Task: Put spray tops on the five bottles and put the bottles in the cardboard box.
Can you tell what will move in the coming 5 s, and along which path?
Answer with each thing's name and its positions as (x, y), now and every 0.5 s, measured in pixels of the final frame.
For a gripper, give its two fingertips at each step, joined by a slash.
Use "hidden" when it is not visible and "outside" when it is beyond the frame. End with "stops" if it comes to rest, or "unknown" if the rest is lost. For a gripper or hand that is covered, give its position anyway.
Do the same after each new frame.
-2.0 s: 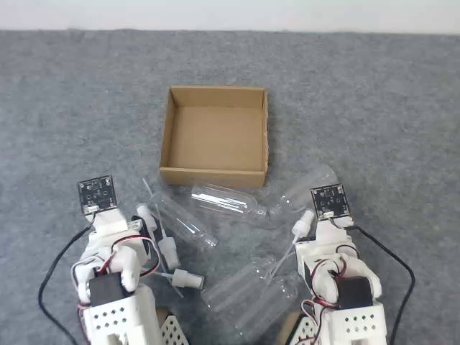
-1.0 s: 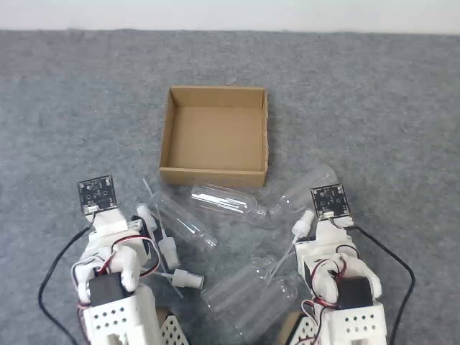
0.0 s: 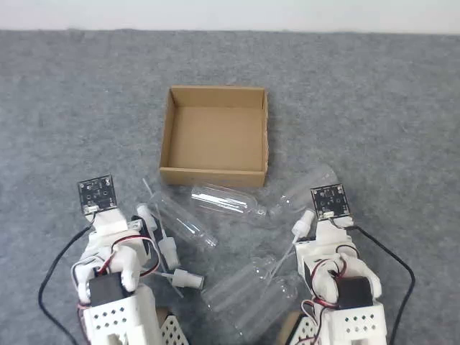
right gripper: (311, 236)/(321, 235) (311, 236)/(321, 235) (311, 236)/(321, 235) (311, 236)/(321, 235) (311, 236)/(321, 235) (311, 236)/(321, 235) (311, 236)/(321, 235) (311, 236)/(321, 235) (311, 236)/(321, 235) (309, 218)/(318, 218) (317, 198)/(326, 198)

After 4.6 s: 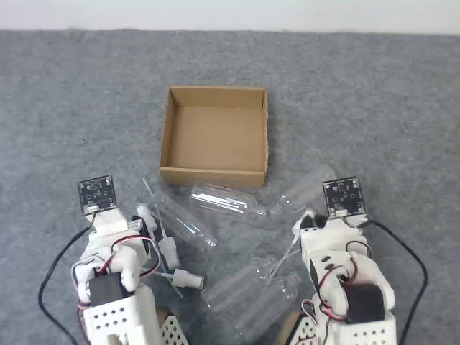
right gripper: (308, 215)/(317, 214) (319, 194)/(328, 194) (325, 193)/(334, 193) (321, 197)/(336, 188) (316, 200)/(338, 183) (310, 205)/(324, 182) (304, 209)/(311, 181) (299, 210)/(302, 180) (300, 208)/(303, 180) (313, 206)/(321, 178) (317, 204)/(332, 179)

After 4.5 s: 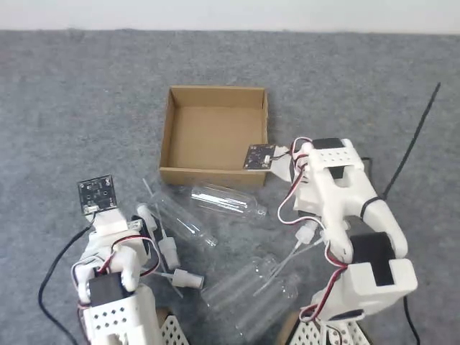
clear plastic bottle: hidden hidden (330, 192) (331, 193) (333, 194) (334, 195) (340, 186) (345, 179) (345, 178) (341, 179) hidden
right gripper: (313, 206)/(321, 178) (317, 204)/(332, 179) (321, 203)/(343, 180) (321, 203)/(342, 180) (321, 204)/(340, 180) (321, 204)/(339, 180) (321, 194)/(340, 170) (321, 187)/(342, 159) (323, 189)/(346, 161) (329, 194)/(354, 169) (336, 196)/(365, 174)

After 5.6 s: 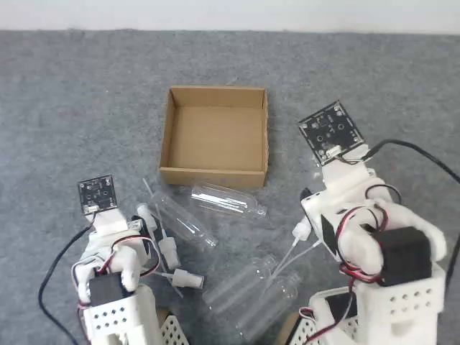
clear plastic bottle: (333, 190) (327, 190) (346, 186) (388, 187) (414, 191) (423, 193) stops
white spray top with tube: (296, 241) (296, 241) (296, 241) (296, 241) (296, 241) (296, 241) (296, 241) (296, 241) (295, 241) (291, 241) (287, 241)
left gripper: (122, 229)/(132, 226) (122, 229)/(132, 226) (117, 213)/(127, 211) (115, 183)/(131, 184) (150, 183)/(179, 189) (212, 198)/(244, 210) (251, 207)/(281, 220) (268, 217)/(294, 230) (283, 225)/(305, 237) (288, 225)/(304, 235) (293, 225)/(303, 232)
right gripper: (305, 188)/(343, 170) (300, 180)/(339, 167) (322, 179)/(362, 172) (366, 175)/(407, 178) (395, 177)/(435, 185) (406, 179)/(445, 189) stops

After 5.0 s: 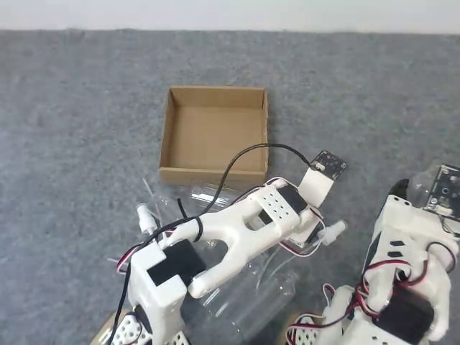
clear plastic bottle: (425, 193) (425, 193) (425, 193) (376, 190) (326, 187) (284, 188) (252, 195) (234, 205) (222, 213) stops
white spray top with tube: (287, 241) (276, 232) (264, 223) (232, 198) (199, 172) (170, 159) (147, 162) (142, 165) (141, 166) (149, 159) (155, 158)
left gripper: (293, 225)/(303, 232) (285, 211)/(296, 218) (277, 197)/(289, 203) (236, 175)/(252, 179) (195, 152)/(215, 154) (159, 140)/(183, 140) (132, 144)/(159, 140) (124, 150)/(152, 144) (122, 151)/(151, 145) (131, 144)/(159, 139) (137, 143)/(165, 139)
right gripper: (408, 179)/(446, 189) (408, 179)/(446, 189) (408, 179)/(446, 189) (356, 179)/(395, 182) (305, 179)/(344, 174) (262, 183)/(299, 171) (232, 193)/(264, 176) (212, 206)/(241, 183) (200, 217)/(223, 189) stops

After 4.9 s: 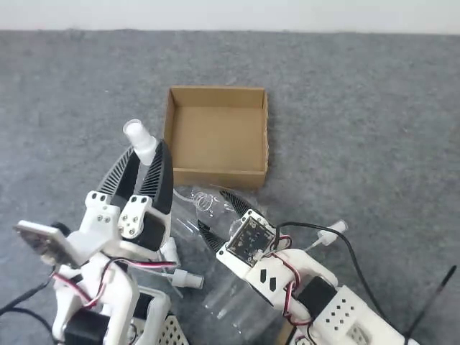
white spray top with tube: (153, 159) (162, 157) (183, 164) (191, 175) (203, 197) (203, 198) (203, 198) (197, 195) (195, 198) stops
left gripper: (135, 144)/(163, 139) (146, 142)/(173, 139) (169, 148)/(194, 147) (177, 157)/(203, 157) (173, 158)/(208, 161) (162, 156)/(185, 155) (110, 149)/(133, 144) (116, 149)/(137, 144) (126, 153)/(147, 149) (137, 156)/(157, 154) (146, 157)/(166, 159)
right gripper: (198, 219)/(220, 190) (198, 219)/(220, 190) (197, 220)/(219, 191) (194, 224)/(216, 195) (196, 218)/(219, 190) (197, 216)/(220, 189) (197, 216)/(220, 189) (188, 212)/(213, 183) (186, 215)/(210, 185) stops

